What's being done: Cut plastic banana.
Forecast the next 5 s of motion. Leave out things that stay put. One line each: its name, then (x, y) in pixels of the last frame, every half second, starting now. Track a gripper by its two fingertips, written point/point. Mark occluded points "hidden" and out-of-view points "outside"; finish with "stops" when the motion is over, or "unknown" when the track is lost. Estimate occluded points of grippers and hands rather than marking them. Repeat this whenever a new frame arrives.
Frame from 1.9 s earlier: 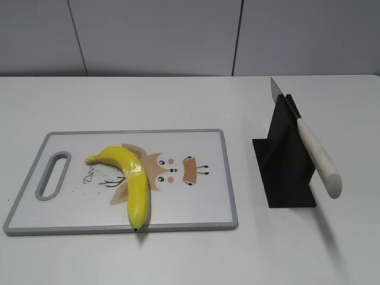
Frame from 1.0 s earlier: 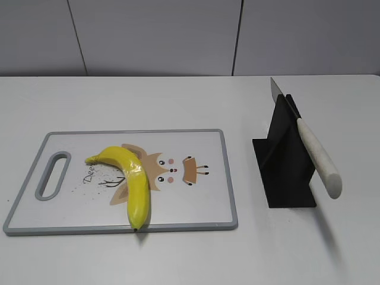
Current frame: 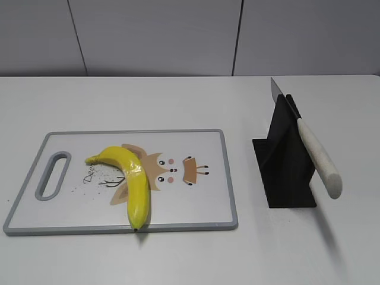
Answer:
knife with white handle: (300, 131) (300, 131) (300, 131) (300, 131) (300, 131) (300, 131) (300, 131) (310, 123) (330, 97) (322, 55) (299, 31)
robot's right gripper: outside outside outside (341, 127)/(376, 126) (307, 168)/(340, 166) (301, 180)/(332, 179) (308, 188)/(322, 187) (313, 170)/(328, 170) (336, 137)/(352, 137) (343, 101)/(359, 100) (321, 70)/(332, 65)

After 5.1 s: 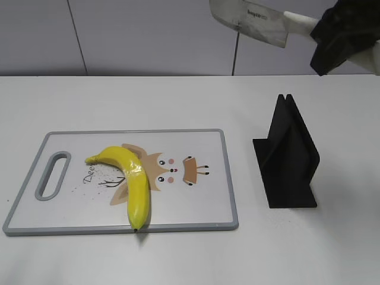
knife with white handle: (292, 32) (246, 51) (176, 103) (157, 106) (154, 124) (155, 144) (159, 154) (160, 153) (156, 124) (156, 99) (185, 87)
robot's left gripper: outside outside (68, 62)/(66, 104) (83, 95)/(80, 128) (84, 126)/(84, 126) (99, 165)/(99, 165) (103, 171)/(103, 171) (103, 170)/(103, 170) (92, 135)/(92, 135) (80, 108)/(80, 112) (79, 70)/(87, 112)
robot's right gripper: (316, 69)/(326, 63) (287, 79)/(291, 70) (235, 113)/(234, 103) (213, 112)/(211, 102) (207, 120)/(205, 111) (208, 155)/(207, 146) (212, 168)/(212, 160) (212, 168)/(212, 160) (211, 128)/(211, 119) (214, 112)/(213, 102) (223, 112)/(223, 103)

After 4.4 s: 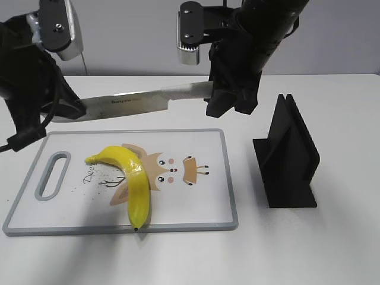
knife with white handle: (151, 101) (179, 90) (207, 78) (235, 67) (290, 67) (327, 68) (341, 80) (322, 102) (311, 117) (301, 132) (301, 132)
robot's left gripper: (80, 111)/(80, 111) (81, 78)/(88, 119) (28, 38)/(57, 71) outside outside outside stops
robot's right gripper: (214, 112)/(213, 101) (221, 111)/(221, 102) (233, 97)/(235, 88) (257, 87)/(266, 81) (286, 99)/(300, 97) (336, 95)/(352, 96) (345, 115)/(361, 116) (322, 128)/(337, 128) (313, 142)/(327, 141) (302, 155)/(322, 155) (289, 163)/(336, 160)

